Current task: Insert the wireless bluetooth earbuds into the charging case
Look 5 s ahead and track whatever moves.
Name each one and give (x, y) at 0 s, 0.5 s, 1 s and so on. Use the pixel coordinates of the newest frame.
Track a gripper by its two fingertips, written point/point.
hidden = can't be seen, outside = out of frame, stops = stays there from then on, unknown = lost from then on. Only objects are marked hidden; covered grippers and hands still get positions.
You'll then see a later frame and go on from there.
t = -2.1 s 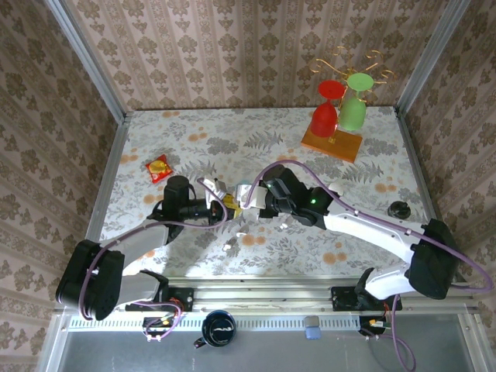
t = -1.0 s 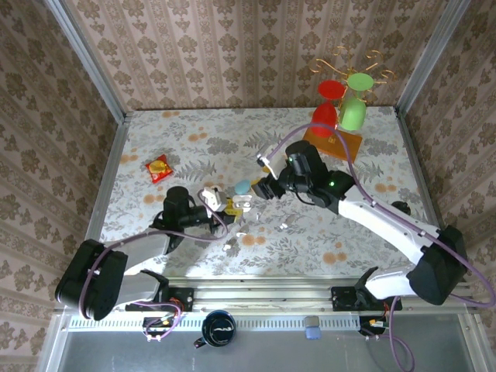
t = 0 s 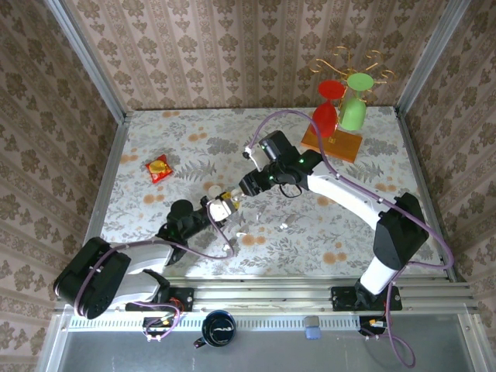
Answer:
white rectangular charging case: (236, 194) (239, 192) (241, 192) (243, 195) (248, 202) (248, 204) (250, 198) (261, 186) (272, 187) stops
robot's left gripper: (235, 195)/(238, 200) (235, 191)/(237, 195) (239, 197)/(242, 201) (238, 194)/(241, 198) (246, 204)/(247, 209) (247, 205)/(248, 209) (244, 197)/(249, 213) (229, 184)/(243, 208) (220, 183)/(239, 204) (209, 176)/(232, 193) (203, 178)/(228, 188)
robot's right gripper: (243, 187)/(256, 178) (255, 198)/(267, 187) (244, 178)/(257, 169) (253, 197)/(263, 186) (258, 212)/(259, 194) (252, 210)/(252, 199) (252, 204)/(252, 200) (264, 181)/(267, 180) (273, 188)/(277, 188) (275, 178)/(289, 181) (277, 171)/(293, 173)

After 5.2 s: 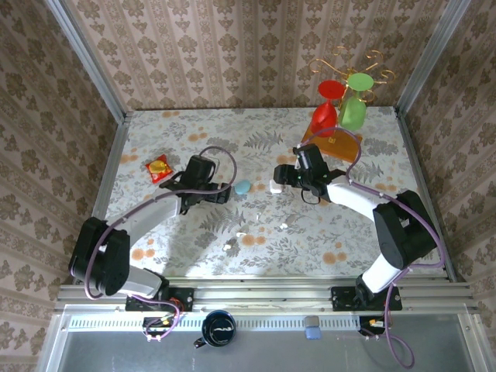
white round charging case: hidden hidden (215, 191) hidden hidden hidden hidden hidden hidden (252, 193) (257, 186)
robot's left gripper: (198, 183)/(224, 189) (200, 184)/(224, 180) (205, 193)/(224, 187) (209, 194)/(224, 189) (210, 191)/(222, 188) (214, 171)/(228, 176) (238, 188)/(245, 198) (251, 186)/(256, 198) (253, 189)/(257, 201) (247, 181)/(259, 206) (234, 171)/(252, 192)
robot's right gripper: (278, 173)/(294, 175) (278, 174)/(294, 175) (279, 176)/(295, 177) (279, 175)/(295, 177) (277, 176)/(294, 176) (279, 170)/(295, 171) (277, 177)/(292, 175) (260, 189)/(273, 185) (252, 197)/(260, 194) (258, 190)/(260, 189) (271, 176)/(273, 174)

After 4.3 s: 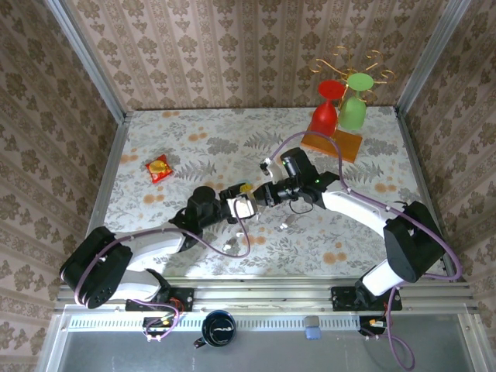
white round charging case: (251, 195) (255, 188) (260, 181) (258, 179) (253, 181) (253, 181) (254, 182) (253, 183) (252, 185) (250, 184) (239, 183)
robot's left gripper: (252, 188)/(257, 203) (235, 171)/(254, 194) (246, 181)/(255, 198) (252, 181)/(255, 196) (252, 183)/(253, 190) (253, 183)/(254, 191) (255, 187)/(255, 188) (253, 185)/(254, 187) (254, 191)/(255, 194) (247, 188)/(249, 191) (242, 188)/(243, 190)
robot's right gripper: (253, 197)/(256, 196) (270, 179)/(272, 177) (269, 179)/(270, 176) (261, 182)/(261, 179) (257, 186)/(257, 183) (256, 187)/(256, 184) (258, 187)/(257, 183) (256, 184)/(260, 171) (256, 174)/(263, 162) (272, 161)/(287, 154) (276, 188)/(293, 188)

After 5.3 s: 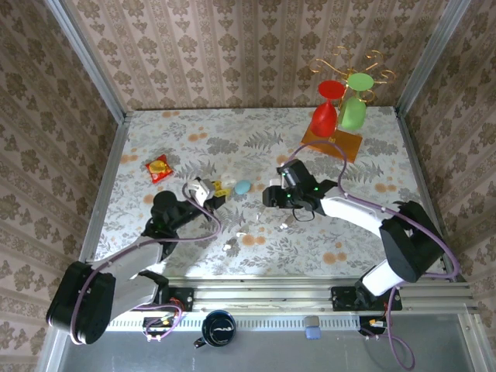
white round charging case: (229, 183) (214, 180) (213, 180) (215, 182) (215, 183) (216, 183) (231, 184) (247, 186) (252, 184) stops
white earbud: (258, 216) (258, 216) (258, 216) (258, 216) (259, 215) (263, 213) (262, 197) (260, 180) (257, 182) stops
robot's left gripper: (226, 186)/(228, 188) (211, 183)/(212, 185) (211, 184)/(213, 186) (213, 187)/(215, 188) (214, 188)/(216, 190) (216, 189)/(217, 190) (232, 192)/(233, 194) (244, 190)/(246, 192) (250, 189)/(252, 191) stops
robot's right gripper: (266, 198)/(279, 199) (252, 206)/(265, 204) (253, 210)/(263, 209) (255, 213)/(263, 212) (257, 212)/(262, 212) (262, 208)/(267, 208) (264, 190)/(268, 190) (263, 174)/(267, 173) (260, 177)/(263, 176) stops

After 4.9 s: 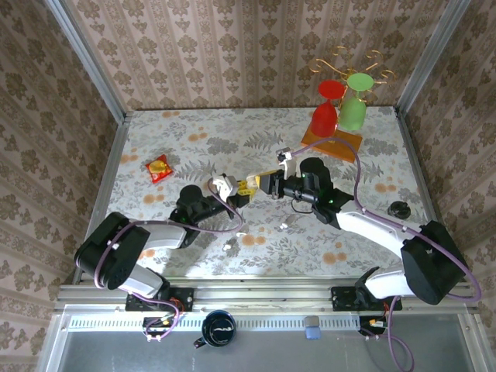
white round charging case: (253, 181) (253, 180) (229, 173) (196, 164) (182, 166) (175, 167) (174, 167) (174, 167) (176, 168) (192, 173) (211, 178)
white earbud: (241, 234) (241, 234) (241, 234) (241, 234) (241, 234) (241, 234) (241, 234) (242, 233) (248, 224) (244, 211) (238, 197)
robot's left gripper: (253, 186)/(254, 189) (253, 185)/(254, 187) (240, 178)/(242, 180) (201, 165)/(203, 167) (180, 172)/(182, 172) (177, 173)/(180, 173) (177, 173)/(179, 174) (177, 173)/(179, 174) (177, 174)/(180, 175) (199, 180)/(201, 181) (223, 187)/(225, 189)
robot's right gripper: (257, 178)/(260, 176) (255, 179)/(261, 176) (258, 184)/(270, 180) (240, 210)/(253, 203) (236, 235)/(246, 223) (237, 237)/(244, 226) (238, 236)/(243, 229) (239, 234)/(242, 230) (244, 225)/(247, 221) (245, 194)/(249, 192) (238, 178)/(242, 177)

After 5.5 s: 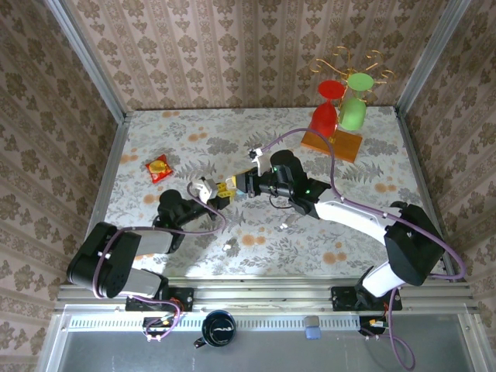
white round charging case: (232, 184) (233, 184) (232, 184) (232, 185) (235, 191) (237, 196) (242, 203) (246, 206) (244, 205) (255, 195) (257, 196)
robot's left gripper: (232, 188)/(234, 190) (232, 188)/(234, 190) (232, 188)/(234, 190) (231, 189)/(232, 191) (230, 192)/(232, 195) (230, 194)/(231, 196) (241, 205)/(242, 208) (244, 207)/(245, 210) (240, 195)/(245, 214) (228, 192)/(241, 219) (227, 193)/(240, 220)
robot's right gripper: (233, 178)/(236, 176) (232, 181)/(234, 180) (229, 182)/(236, 179) (230, 172)/(240, 168) (230, 177)/(240, 174) (236, 184)/(246, 178) (251, 211)/(253, 190) (250, 210)/(249, 200) (250, 205)/(250, 199) (261, 188)/(264, 187) (257, 197)/(260, 197)

